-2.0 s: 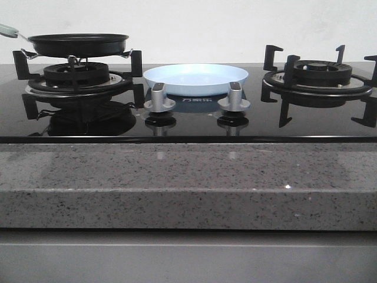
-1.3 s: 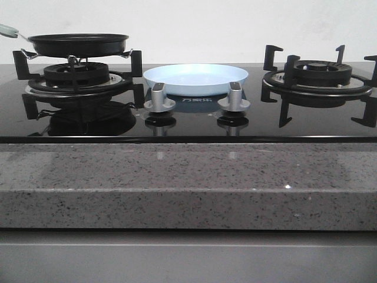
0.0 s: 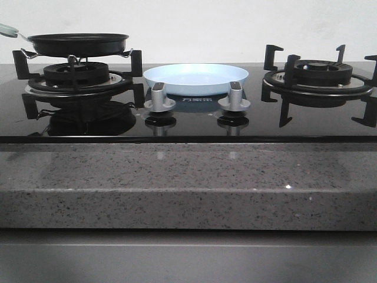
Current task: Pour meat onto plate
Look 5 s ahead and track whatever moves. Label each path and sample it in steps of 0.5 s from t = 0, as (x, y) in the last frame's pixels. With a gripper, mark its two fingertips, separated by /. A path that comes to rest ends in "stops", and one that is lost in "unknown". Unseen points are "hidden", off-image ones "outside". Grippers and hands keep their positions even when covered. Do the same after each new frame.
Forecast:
light blue plate: (196, 79) (196, 79) (196, 79) (196, 79) (196, 79) (196, 79) (196, 80) (195, 83) (202, 24) (192, 48) (195, 78)
robot's right gripper: outside outside outside outside/(366, 2) (265, 32)/(291, 36) (235, 56)/(257, 61) (235, 72)/(249, 75) (239, 72)/(241, 73) (255, 8)/(256, 8) (258, 30)/(259, 31) (258, 56)/(259, 57)

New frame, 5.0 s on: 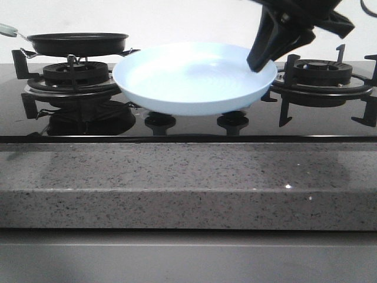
black frying pan: (78, 45) (78, 45) (78, 45) (78, 45) (78, 45) (78, 45) (78, 45) (78, 45) (79, 40) (108, 17) (140, 2)
robot's left gripper: outside outside outside outside outside outside outside/(8, 0) (5, 30)/(11, 10) (9, 16)/(11, 7) outside outside
robot's right gripper: (258, 56)/(259, 57) (254, 66)/(256, 67) stops

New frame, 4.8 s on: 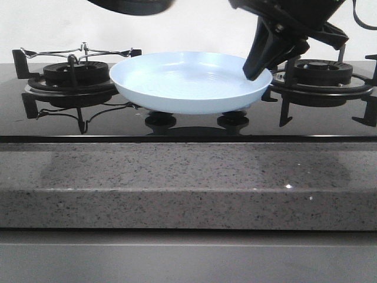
black frying pan: (130, 0) (155, 6) (168, 8) (162, 5) (127, 3) (96, 4) (75, 20) (82, 37) (82, 40) (82, 43) (82, 45)
brown meat slices: hidden hidden (169, 46) (170, 66) (171, 78) stops
robot's left gripper: outside outside outside outside outside outside outside (12, 9)/(13, 1) (7, 28)/(13, 1) outside outside

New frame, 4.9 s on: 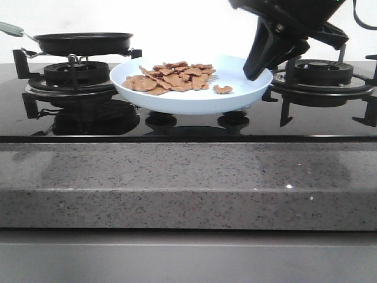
light blue plate: (191, 84) (191, 84) (191, 84) (190, 84) (189, 36) (191, 43) (193, 71) (194, 82) stops
brown meat slices: (171, 78) (171, 78) (171, 78) (171, 79) (173, 33) (177, 40) (182, 67) (184, 79) stops
robot's right gripper: (253, 67)/(255, 68) (253, 67)/(255, 68) (253, 67)/(255, 68) (253, 67)/(255, 68) (246, 19)/(248, 19) (240, 38)/(241, 38) (237, 63)/(239, 63) (243, 52)/(257, 56) outside outside outside

